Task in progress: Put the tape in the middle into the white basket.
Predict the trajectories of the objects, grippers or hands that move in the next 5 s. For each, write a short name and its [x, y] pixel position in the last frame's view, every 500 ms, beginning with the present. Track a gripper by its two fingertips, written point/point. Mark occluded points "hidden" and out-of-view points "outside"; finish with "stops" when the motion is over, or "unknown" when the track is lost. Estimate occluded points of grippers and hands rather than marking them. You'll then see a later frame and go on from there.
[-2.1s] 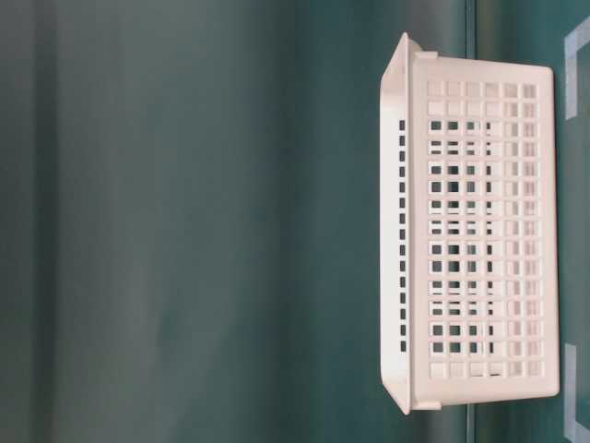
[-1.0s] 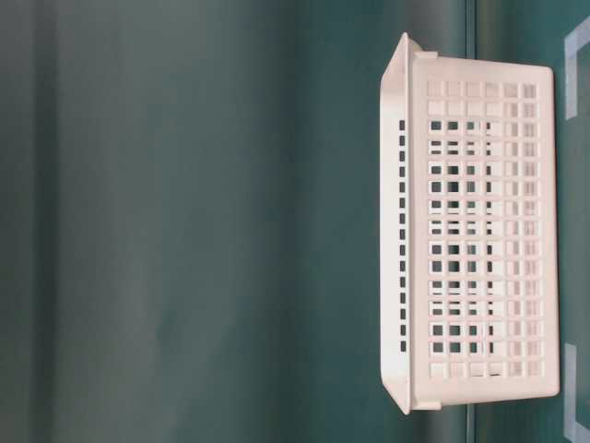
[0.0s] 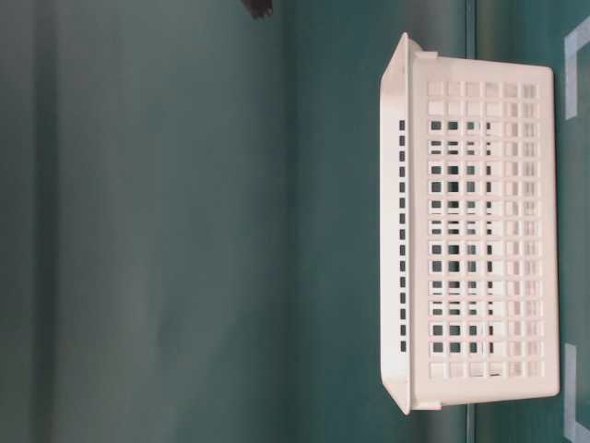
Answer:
robot's right gripper: outside/[265, 7] [273, 26]/[298, 66] [364, 104]/[369, 124] [439, 145]/[430, 155] [510, 157]/[487, 164] [568, 174]/[530, 180] outside/[574, 189] outside outside outside outside

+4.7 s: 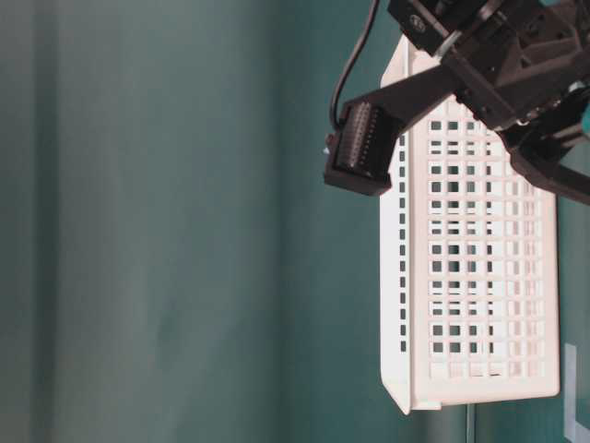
teal tape roll: hidden hidden hidden hidden hidden [588, 263] [533, 252] [464, 234] [422, 223] [395, 223] [369, 220]
robot's right gripper: outside outside outside outside outside outside [553, 273]/[529, 261] [425, 254]/[424, 246] [414, 247]/[415, 240] [402, 252]/[402, 238] [354, 246]/[358, 229]

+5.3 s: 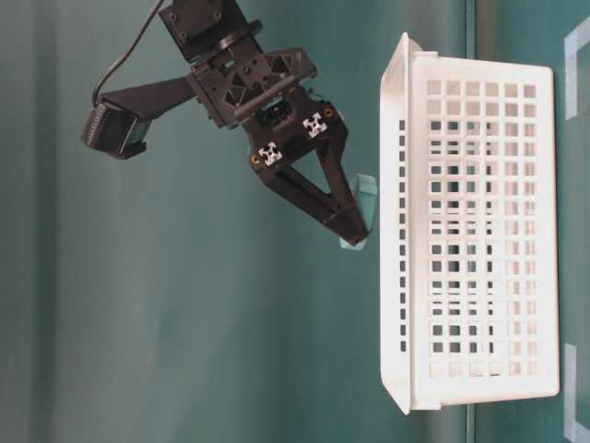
teal tape roll: [360, 212] [353, 193] [349, 175] [362, 172] [448, 170] [522, 169] stops
robot's right gripper: [346, 237]/[349, 217] [338, 220]/[342, 197] [334, 198]/[339, 174] [348, 196]/[351, 172] [353, 199]/[356, 166] [347, 204]/[351, 168] [315, 217]/[324, 188] [358, 208]/[361, 195] [333, 167]/[340, 166] [321, 76]/[331, 94] outside/[341, 3]

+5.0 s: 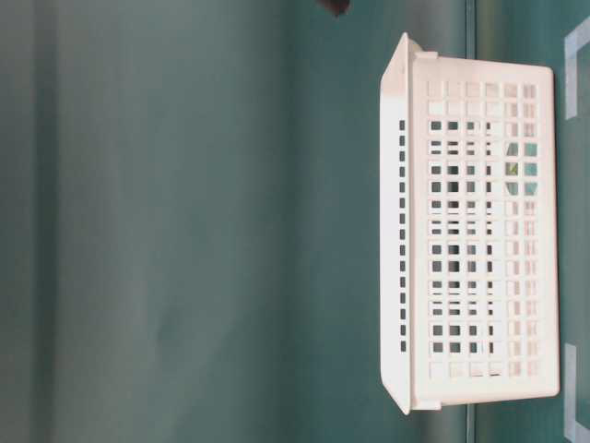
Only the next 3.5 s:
robot's right gripper: outside/[340, 5] outside outside outside outside outside outside outside

